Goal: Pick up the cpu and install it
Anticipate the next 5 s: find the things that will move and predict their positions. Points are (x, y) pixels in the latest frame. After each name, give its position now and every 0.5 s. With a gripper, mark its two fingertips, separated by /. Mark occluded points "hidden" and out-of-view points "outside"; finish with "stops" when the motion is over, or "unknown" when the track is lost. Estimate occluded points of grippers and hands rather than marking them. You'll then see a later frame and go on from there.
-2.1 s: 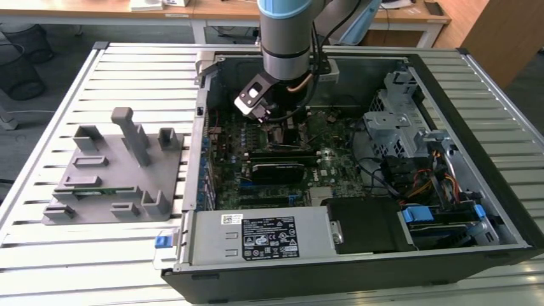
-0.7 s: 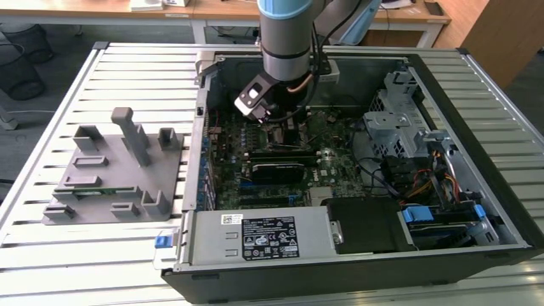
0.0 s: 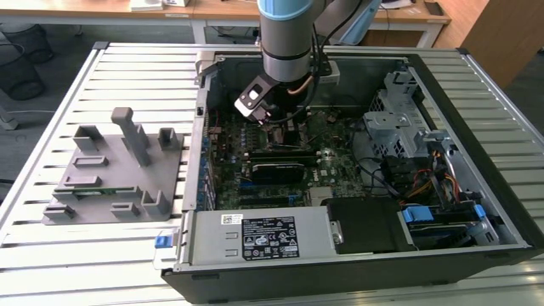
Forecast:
gripper: (287, 149)/(285, 134) (287, 149)/(285, 134) (288, 150)/(285, 132) (288, 149)/(285, 132) (287, 148)/(285, 131) (287, 147)/(285, 132) (287, 147)/(285, 132) (288, 147)/(285, 130) (288, 144)/(285, 128) (287, 138)/(286, 130) (286, 132)/(286, 131)

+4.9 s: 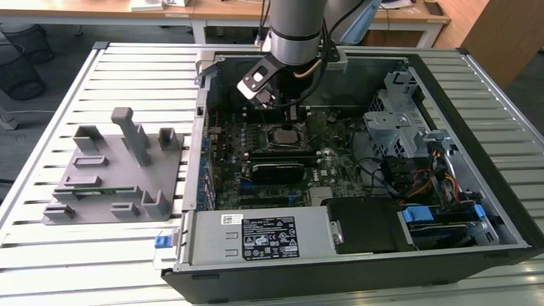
gripper: (286, 133)/(286, 131) (286, 131)/(285, 130) (285, 129)/(285, 129) (285, 127)/(285, 127) (286, 125)/(286, 124) (286, 121)/(286, 121) (286, 117)/(286, 117) (286, 111)/(286, 110) (287, 109)/(287, 109) (288, 114)/(288, 114) (291, 115)/(291, 115)

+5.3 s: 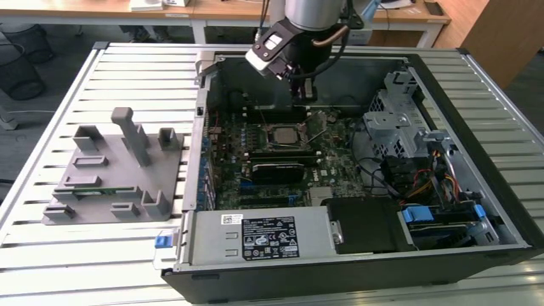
gripper: (294, 115)/(294, 115) (300, 115)/(300, 115) (302, 115)/(302, 115) (303, 117)/(303, 116) (307, 117)/(306, 117) (309, 116)/(309, 116) (313, 116)/(313, 115) (316, 116)/(316, 115) (319, 116)/(318, 116) (321, 116)/(321, 116) (324, 117)/(324, 116)

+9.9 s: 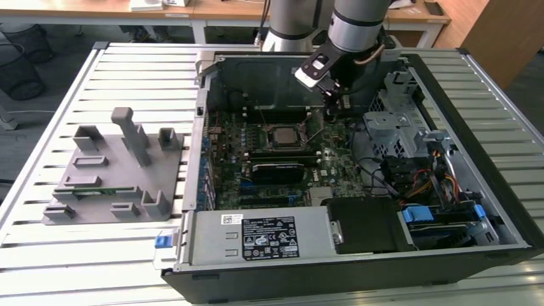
gripper: (326, 122)/(326, 122) (325, 122)/(325, 122) (323, 122)/(323, 122) (321, 122)/(321, 122) (318, 122)/(318, 122) (315, 123)/(315, 122) stops

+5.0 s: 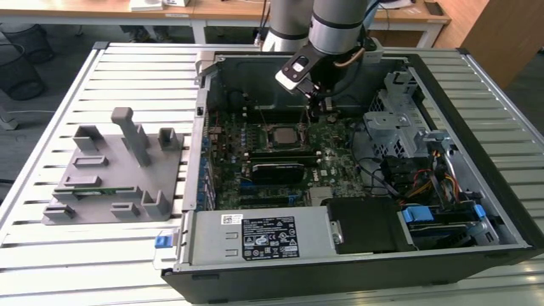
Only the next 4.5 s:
metal CPU socket retention plate: (303, 124) (302, 124) (298, 124) (291, 128) (285, 135) stops
gripper: (312, 124)/(312, 124) (311, 124)/(311, 124) (309, 124)/(309, 124) (308, 124)/(308, 124) (306, 125)/(306, 124) (302, 125)/(302, 125) (299, 125)/(299, 125) (295, 126)/(295, 125) (291, 127)/(291, 127) (289, 132)/(289, 132)

